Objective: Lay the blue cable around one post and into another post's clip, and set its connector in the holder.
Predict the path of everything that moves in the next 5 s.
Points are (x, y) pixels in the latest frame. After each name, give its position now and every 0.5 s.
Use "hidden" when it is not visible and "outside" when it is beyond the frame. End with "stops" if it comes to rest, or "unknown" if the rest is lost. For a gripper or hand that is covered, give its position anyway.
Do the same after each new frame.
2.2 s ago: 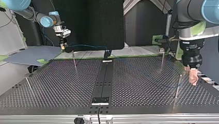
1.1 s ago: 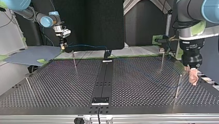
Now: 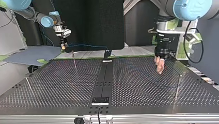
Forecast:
robot's left gripper: (159, 62) (141, 52) (133, 47) (125, 44) (116, 40) (99, 38) (83, 34) (73, 29) (84, 39) (88, 37) (90, 39)

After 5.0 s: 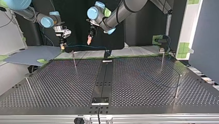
blue cable: (134, 67) (134, 67) (134, 67) (134, 67) (133, 67) (132, 68) (132, 67) (131, 67) stops
robot's left gripper: (90, 39) (91, 39) (86, 44) (88, 46) (86, 49) (85, 48) (86, 47) (86, 48) (86, 51) (86, 52) (86, 54)
robot's right gripper: (64, 47) (64, 47) (64, 46) (63, 46) (62, 46) (59, 46) (56, 49) (55, 49) (53, 50) (52, 51) (51, 53)

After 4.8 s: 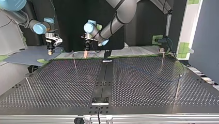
robot's left gripper: (86, 54) (86, 55) (86, 54) (84, 53) (83, 47) (83, 39) (79, 40) (78, 41) (78, 39) (79, 39) (75, 38)

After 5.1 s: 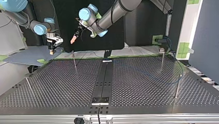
robot's left gripper: (75, 38) (74, 37) (80, 40) (85, 43) (87, 44) (87, 44) (87, 44) (87, 44) (87, 44) (89, 45) (89, 45)

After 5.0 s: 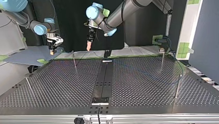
robot's left gripper: (89, 45) (97, 43) (103, 40) (112, 38) (121, 36) (127, 38) (133, 47) (152, 52) (177, 51) (176, 52) (173, 55)

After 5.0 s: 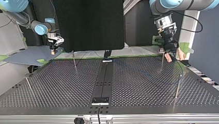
robot's left gripper: (173, 55) (175, 59) (176, 59) (177, 61) (180, 68) (183, 74) (185, 80) (190, 84) (187, 82) (184, 81) (184, 82)
robot's right gripper: (54, 52) (55, 52) (55, 52) (55, 52) (55, 52) (56, 52) (55, 52) (54, 52) (54, 52) (51, 52) (45, 54)

